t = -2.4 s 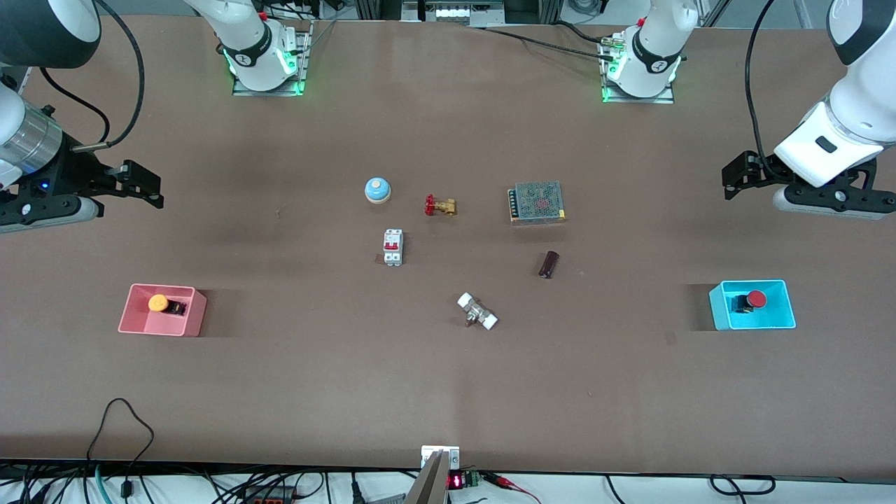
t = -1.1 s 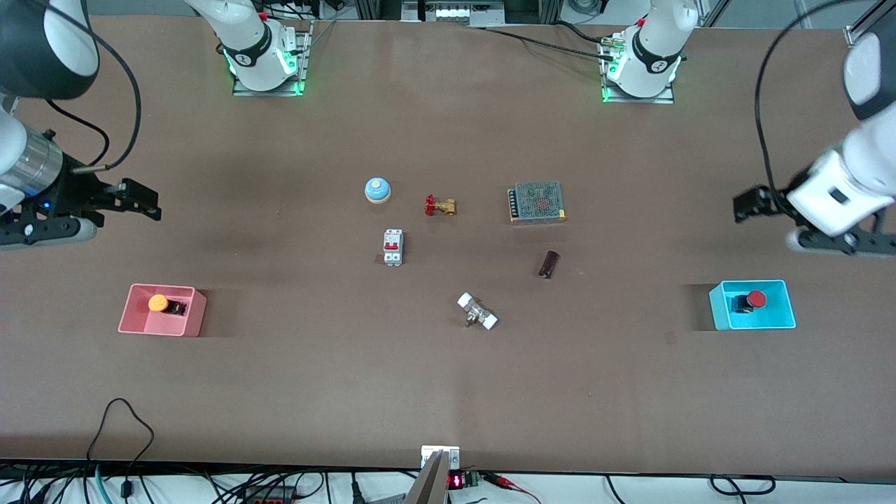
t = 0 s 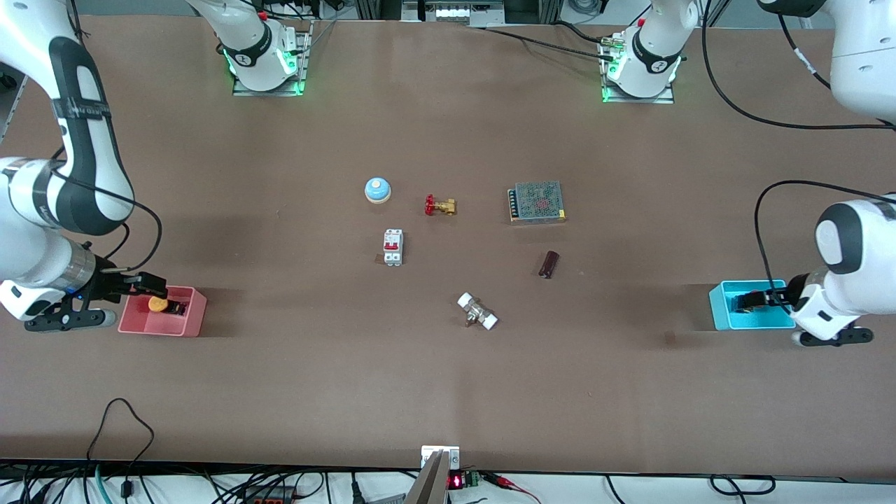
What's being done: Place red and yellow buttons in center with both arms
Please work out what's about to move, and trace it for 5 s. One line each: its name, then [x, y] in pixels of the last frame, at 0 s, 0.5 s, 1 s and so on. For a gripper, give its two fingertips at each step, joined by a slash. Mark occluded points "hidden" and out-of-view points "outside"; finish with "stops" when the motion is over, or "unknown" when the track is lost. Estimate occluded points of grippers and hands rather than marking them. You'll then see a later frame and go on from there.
yellow push button: [167, 304] [167, 304] [167, 304] [167, 304] [167, 304] [167, 304] [167, 304] [162, 302] [146, 295] [136, 287] [223, 257]
red push button: [752, 301] [752, 301] [752, 301] [752, 301] [752, 301] [767, 282] [708, 269] [642, 261] [608, 257] [575, 253] [575, 253]
robot's left gripper: [749, 301]/[790, 297] [736, 304]/[775, 304] [730, 302]/[766, 302] [735, 302]/[758, 303] [741, 304]/[755, 304] [763, 285]/[779, 285] [698, 270]/[715, 269] [627, 263]/[642, 262] [595, 263]/[609, 261] [577, 256]/[590, 254] [576, 255]/[593, 252]
robot's right gripper: [120, 298]/[164, 294] [124, 312]/[167, 308] [132, 316]/[173, 312] [138, 314]/[178, 310] [141, 311]/[181, 305] [152, 310]/[176, 306] [157, 309]/[178, 306] [155, 308]/[173, 304] [154, 307]/[169, 304] [127, 288]/[144, 283] [220, 253]/[237, 250]

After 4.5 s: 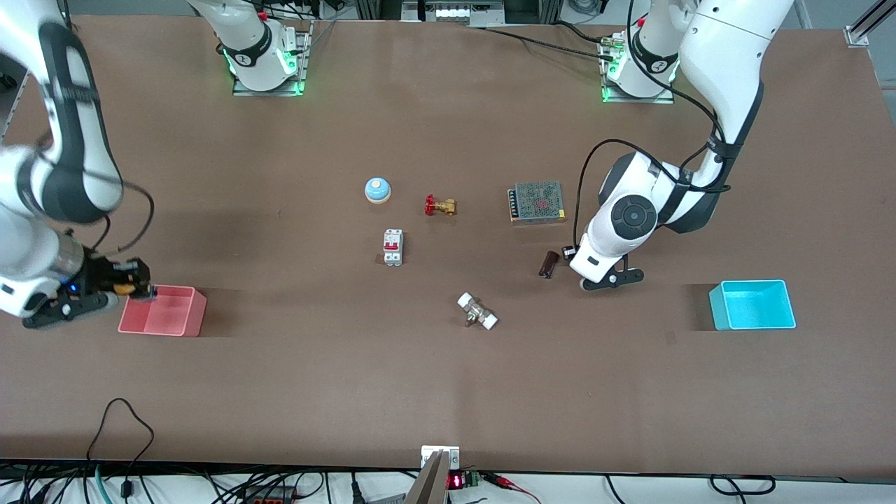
yellow push button: [132, 288] [218, 258] [279, 256] [298, 260] stops
red push button: [575, 253] [575, 253] hidden [594, 251] stops
robot's left gripper: [577, 257]/[590, 254] [577, 255]/[592, 252] [570, 257]/[606, 251] [592, 254]/[632, 253] [660, 241]/[707, 247] [718, 228]/[775, 231] [730, 218]/[788, 220] [736, 190]/[795, 195] [727, 171]/[785, 178] [723, 177]/[781, 184] [718, 173]/[775, 181]
robot's right gripper: [127, 291]/[144, 286] [214, 253]/[231, 250] [272, 259]/[287, 256] [289, 265]/[303, 262] [290, 265]/[304, 262] [292, 264]/[306, 261] [286, 265]/[314, 259] [274, 272]/[312, 266] [193, 257]/[239, 255] [126, 210]/[179, 209] [126, 205]/[180, 204]

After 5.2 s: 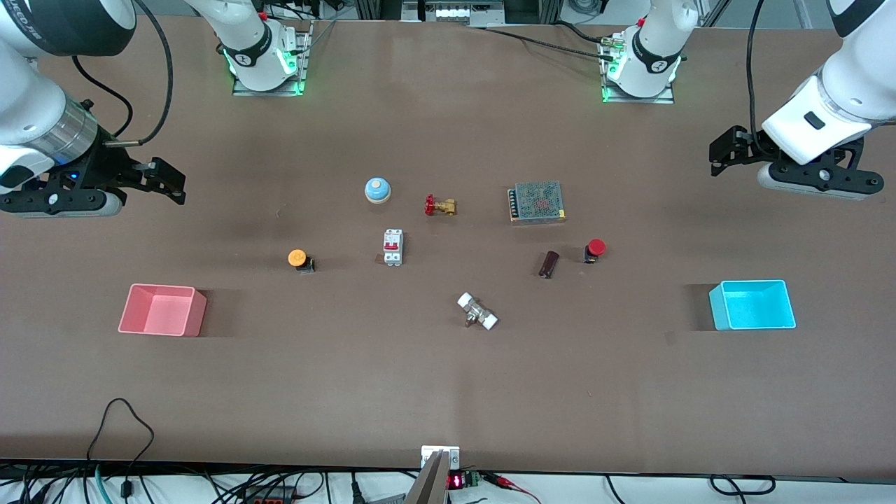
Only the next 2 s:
robot's right gripper: [126, 201]/[180, 200] [130, 198]/[183, 196] [132, 191]/[186, 190] [130, 185]/[184, 184] [118, 173]/[174, 173]

